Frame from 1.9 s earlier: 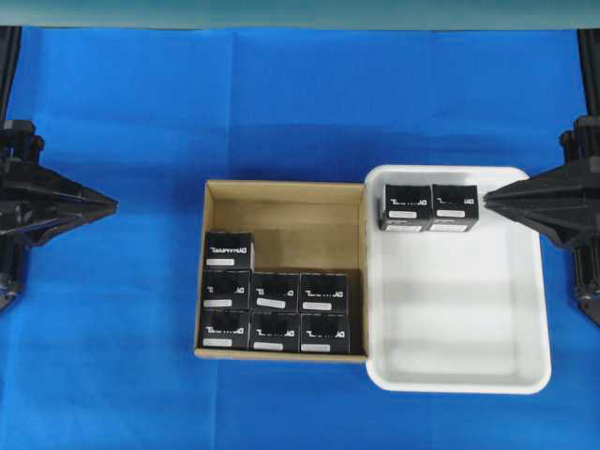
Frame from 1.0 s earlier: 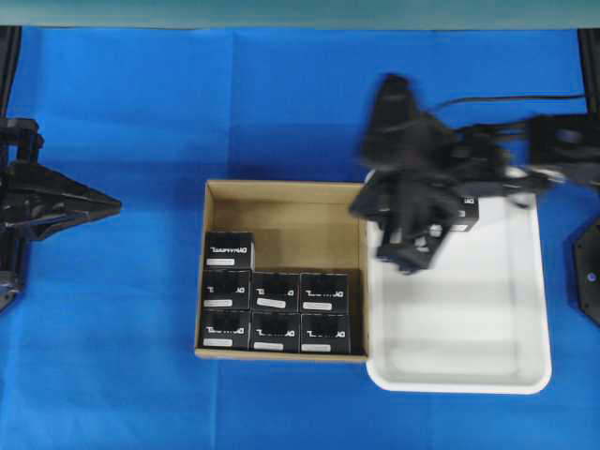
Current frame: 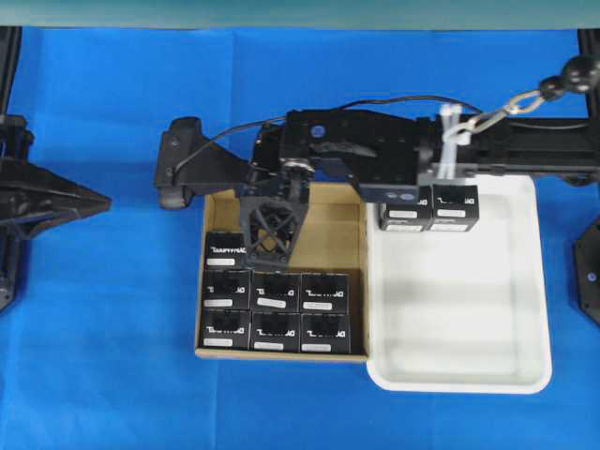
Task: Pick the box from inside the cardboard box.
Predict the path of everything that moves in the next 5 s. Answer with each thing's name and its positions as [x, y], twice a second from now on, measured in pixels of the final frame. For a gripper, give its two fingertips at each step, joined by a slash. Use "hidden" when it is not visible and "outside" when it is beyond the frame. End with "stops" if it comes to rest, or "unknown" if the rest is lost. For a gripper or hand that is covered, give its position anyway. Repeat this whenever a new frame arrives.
small black box with white label: [229, 250] [229, 250] [229, 250] [229, 250] [229, 250] [229, 250] [230, 242] [232, 237] [232, 239] [232, 239] [235, 231]
robot's left gripper: [85, 190]/[85, 190] [75, 187]/[75, 187] [72, 186]/[72, 186] [73, 186]/[73, 186] [73, 186]/[73, 186] [73, 187]/[73, 187] stops
robot's right gripper: [255, 231]/[256, 222] [235, 259]/[236, 231] [226, 278]/[229, 217] [221, 282]/[223, 224] [221, 278]/[223, 221] [221, 279]/[224, 223] [224, 262]/[228, 207] [227, 264]/[227, 208] [226, 274]/[225, 218] [226, 268]/[226, 220] [231, 251]/[230, 215]

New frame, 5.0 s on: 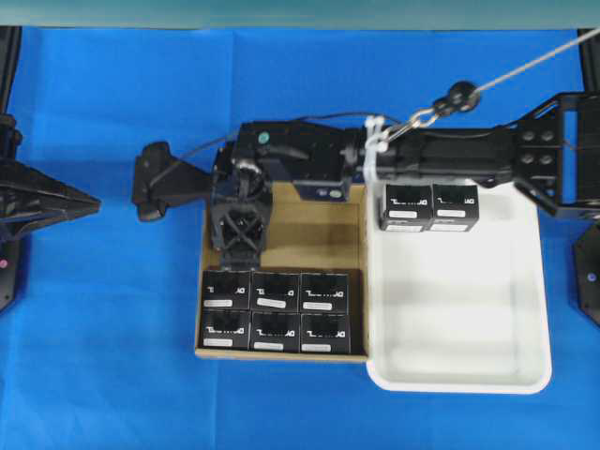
small black box with white label: [235, 232] [262, 169] [359, 195] [431, 239] [424, 264] [409, 260] stops
robot's right gripper: [231, 252]/[230, 216] [258, 198]/[257, 156] [362, 221]/[361, 178] [433, 271]/[431, 229] [417, 292]/[415, 253] [403, 284]/[401, 247] [402, 283]/[400, 247] [400, 291]/[397, 239] [399, 290]/[395, 233] [394, 269]/[390, 203] [408, 259]/[403, 188]

